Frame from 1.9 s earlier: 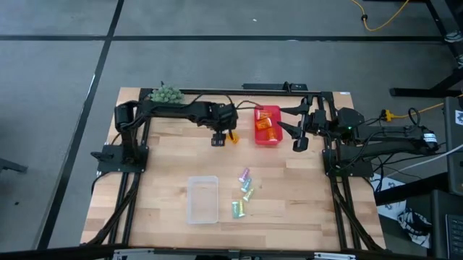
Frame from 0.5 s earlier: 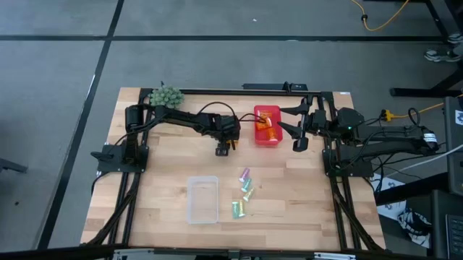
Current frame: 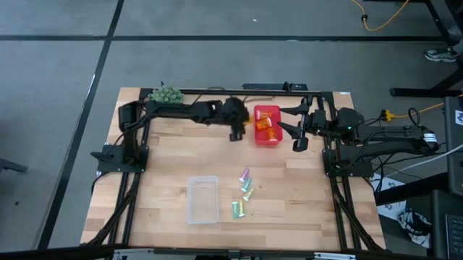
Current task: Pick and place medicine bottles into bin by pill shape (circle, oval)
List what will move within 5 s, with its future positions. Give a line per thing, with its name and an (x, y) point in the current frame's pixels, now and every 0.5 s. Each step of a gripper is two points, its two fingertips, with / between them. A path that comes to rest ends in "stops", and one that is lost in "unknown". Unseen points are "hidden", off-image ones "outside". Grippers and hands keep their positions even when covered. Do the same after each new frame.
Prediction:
orange pill bottle: (247, 120) (260, 118) (266, 121) (263, 123) stops
orange pill bottle: (264, 124) (264, 124) (263, 128) (262, 134) stops
robot's left gripper: (243, 117)/(244, 125) (262, 115)/(264, 123) (267, 115)/(268, 125) (259, 112)/(262, 125) (221, 110)/(225, 123) (193, 121)/(197, 133) (188, 126)/(192, 139) (188, 120)/(190, 134) (183, 124)/(185, 137) (184, 130)/(186, 141) (186, 136)/(187, 148)

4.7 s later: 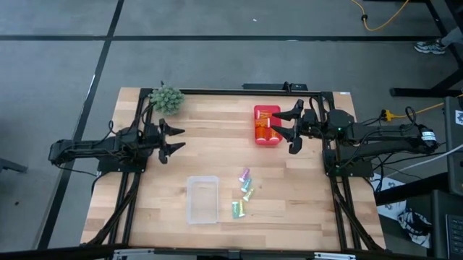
small purple bottle: (245, 175) (245, 175) (245, 175) (245, 175) (245, 175) (245, 175) (244, 175) (244, 175) (243, 174) (240, 172) (231, 167)
robot's right gripper: (271, 126)/(272, 115) (271, 126)/(272, 115) (270, 128)/(271, 117) (260, 142)/(260, 132) (253, 168)/(252, 158) (248, 174)/(247, 164) (248, 177)/(245, 167) (247, 177)/(244, 167) (246, 177)/(242, 168) (245, 176)/(243, 170) (230, 166)/(230, 161)

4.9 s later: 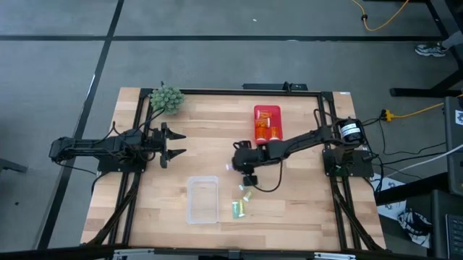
small purple bottle: (234, 165) (221, 175) (209, 185) (204, 191) (204, 193) stops
small teal bottle: (246, 184) (246, 184) (246, 184) (246, 184) (246, 184) (246, 184) (246, 184) (245, 185) (245, 185) (227, 180) (212, 178)
robot's right gripper: (237, 168)/(237, 164) (214, 179)/(213, 174) (208, 191)/(206, 186) (208, 193)/(206, 184) (212, 191)/(210, 182) (237, 185)/(236, 177) (244, 187)/(243, 180) (247, 189)/(246, 182) (247, 189)/(245, 182) (238, 173)/(237, 170) (209, 187)/(208, 182)

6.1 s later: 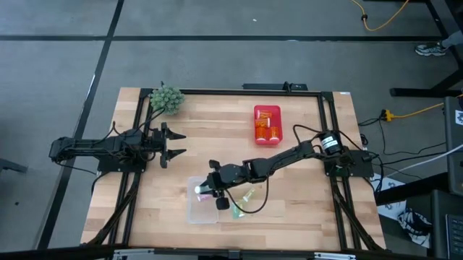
small yellow bottle: (249, 195) (249, 195) (249, 195) (249, 195) hidden hidden hidden hidden hidden hidden (218, 155)
robot's right gripper: (201, 193)/(200, 187) (200, 195)/(199, 185) (204, 192)/(202, 182) (236, 191)/(233, 180) (251, 201)/(247, 191) (253, 200)/(250, 190) (250, 195)/(247, 185) (248, 195)/(245, 186) (247, 194)/(245, 187) (238, 168)/(238, 163) (218, 157)/(219, 152)

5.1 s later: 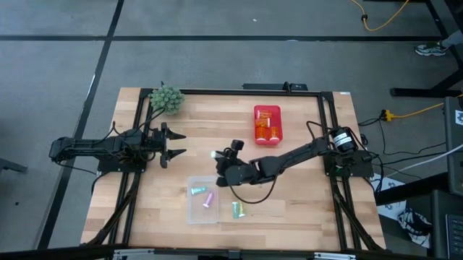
small yellow bottle: (218, 155) (213, 165) (208, 175) (203, 184) (199, 192) (195, 199) stops
robot's right gripper: (215, 156)/(217, 152) (200, 181)/(200, 176) (202, 193)/(200, 188) (201, 192)/(199, 185) (202, 194)/(199, 183) (218, 190)/(216, 179) (238, 198)/(235, 188) (248, 209)/(243, 200) (247, 215)/(239, 208) (245, 210)/(238, 203) (244, 206)/(238, 199)

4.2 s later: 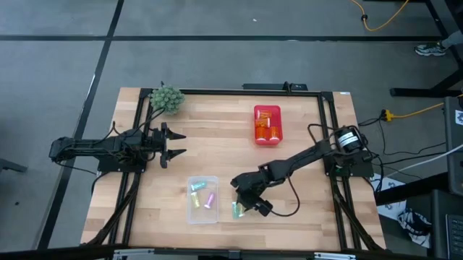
small yellow bottle: (241, 209) (240, 208) (240, 208) (238, 207) (238, 205) (211, 206) (204, 199) (202, 198) stops
robot's right gripper: (245, 211)/(237, 204) (246, 210)/(239, 203) (245, 206)/(239, 200) (244, 206)/(241, 201) (245, 202)/(242, 198) (216, 202)/(213, 197) (211, 196)/(208, 191) (211, 197)/(208, 190) (212, 198)/(208, 189) (228, 198)/(224, 190) (243, 207)/(238, 199)

